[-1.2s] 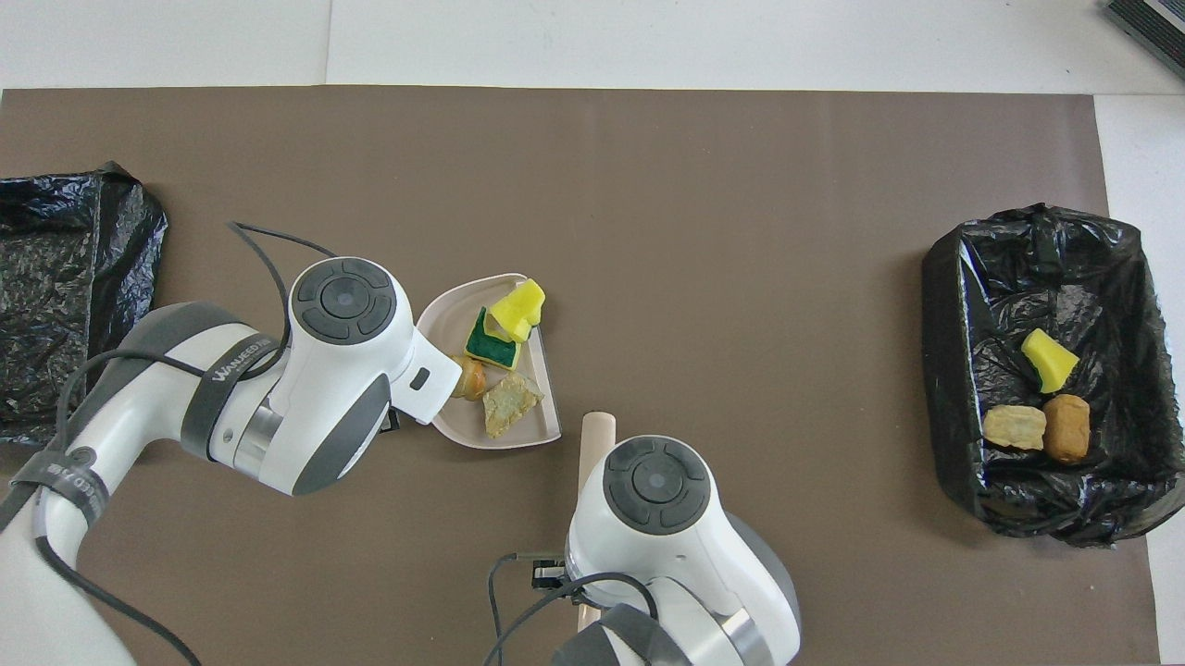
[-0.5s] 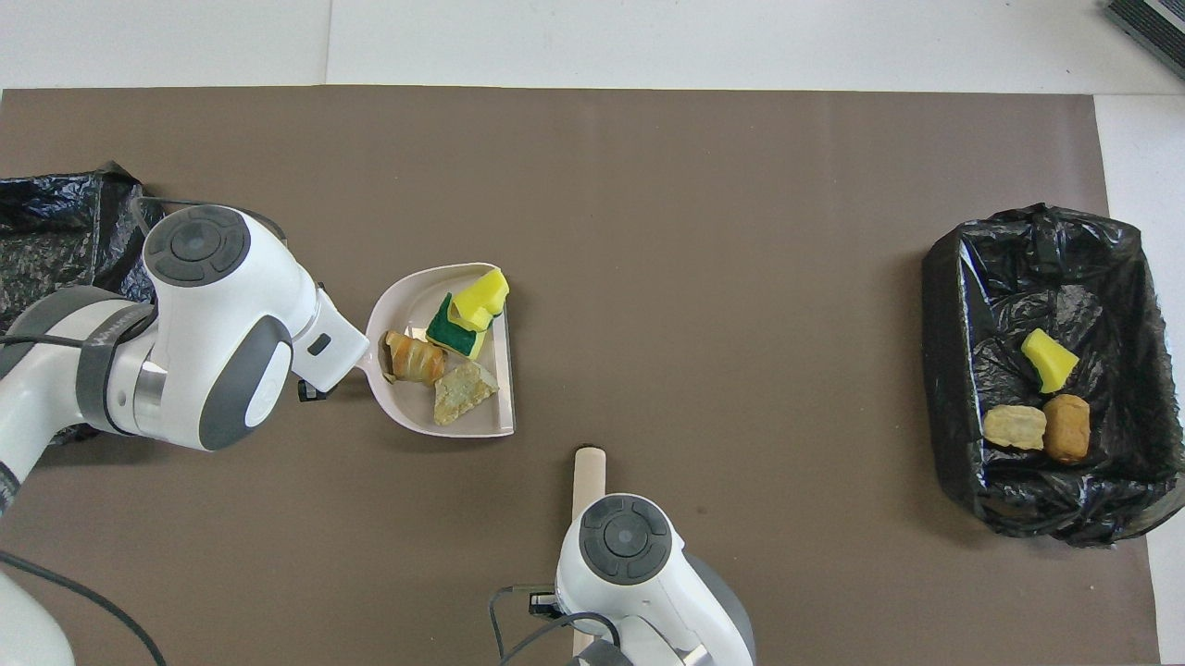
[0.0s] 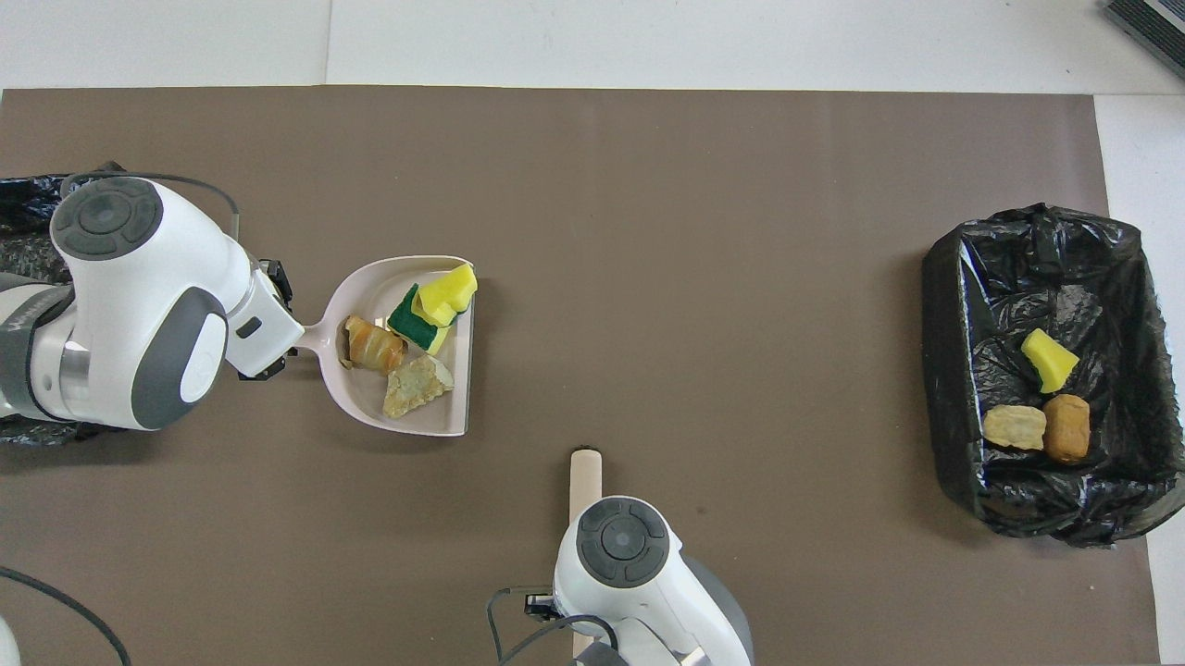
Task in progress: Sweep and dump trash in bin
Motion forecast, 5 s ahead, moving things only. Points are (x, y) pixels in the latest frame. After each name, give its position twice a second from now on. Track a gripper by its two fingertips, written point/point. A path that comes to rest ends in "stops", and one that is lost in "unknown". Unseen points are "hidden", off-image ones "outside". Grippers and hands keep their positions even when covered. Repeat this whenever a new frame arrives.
beige dustpan: (378, 344) (348, 359) (321, 349) (276, 315) (137, 301) (30, 298) hidden hidden hidden hidden (13, 304)
yellow-green sponge piece: (446, 294) (415, 309) (385, 293) (332, 248) (183, 225) (34, 219) hidden (4, 263) (27, 262) (17, 265) (17, 265)
green-topped sponge piece: (418, 322) (387, 337) (360, 325) (312, 288) (172, 274) (30, 278) hidden hidden (8, 295) (4, 296) hidden
small croissant: (374, 346) (341, 361) (316, 353) (272, 323) (141, 315) hidden hidden hidden hidden hidden hidden
pale bread wedge: (417, 385) (385, 399) (357, 392) (310, 362) (175, 354) (34, 346) hidden (4, 350) (31, 335) (52, 305) (52, 305)
robot's left gripper: (288, 347)/(291, 324) (255, 364)/(258, 341) (230, 368)/(233, 345) (193, 340)/(193, 316) (46, 347)/(44, 321) outside outside outside outside outside outside
robot's right gripper: (599, 617)/(566, 616) (617, 564)/(544, 562) (711, 427)/(638, 413) (827, 345)/(751, 339) (920, 300)/(833, 295) (1002, 279)/(901, 272) (1176, 287)/(1061, 281) outside/(1104, 339) outside/(1103, 341) outside/(1094, 341) outside/(1083, 342)

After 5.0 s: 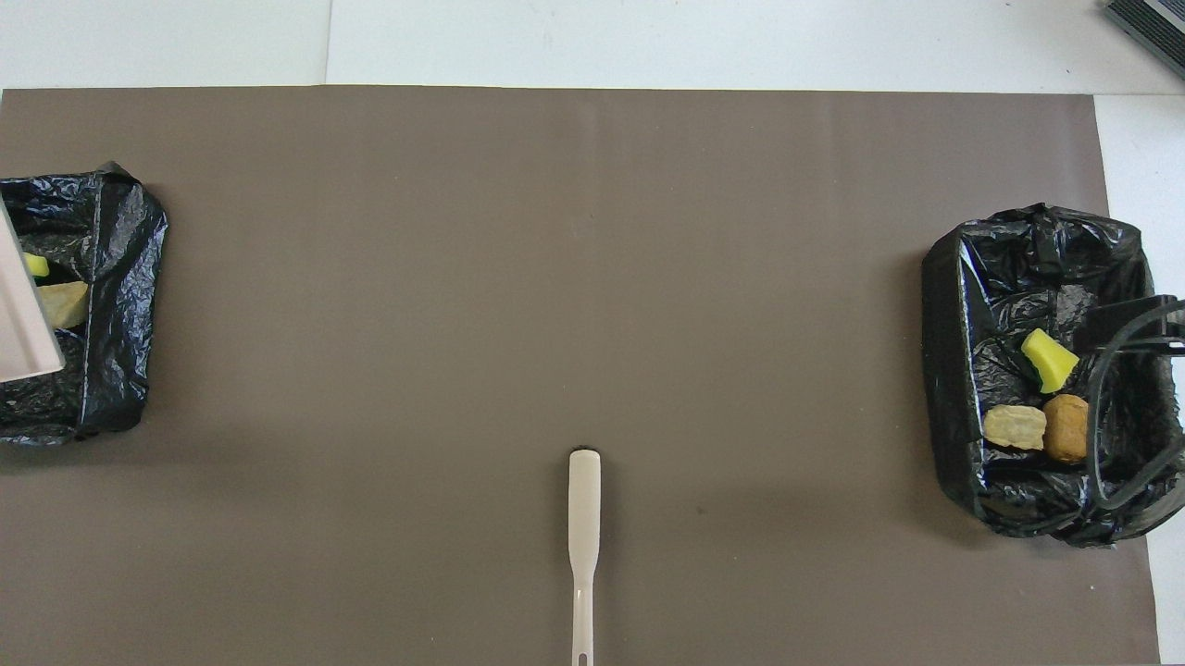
beige dustpan: (7, 305) (139, 270) (359, 288) (495, 281) (528, 264) (553, 264) stops
robot's left gripper: outside (17, 348)/outside (322, 373)/(297, 360) (495, 361)/(470, 359) (547, 325)/(523, 326) (575, 331)/(552, 332) (549, 298)/(489, 304) (380, 273)/(290, 292) (206, 349)/(92, 357) (151, 406)/(28, 408) (128, 403)/(0, 406)
robot's right gripper: outside/(1083, 342) outside/(1083, 342) outside/(1085, 312) (1182, 316)/(1072, 307) outside/(1077, 307) (1181, 318)/(1073, 308) (1178, 319)/(1070, 309) outside/(1087, 311) (1183, 322)/(1075, 311) stops

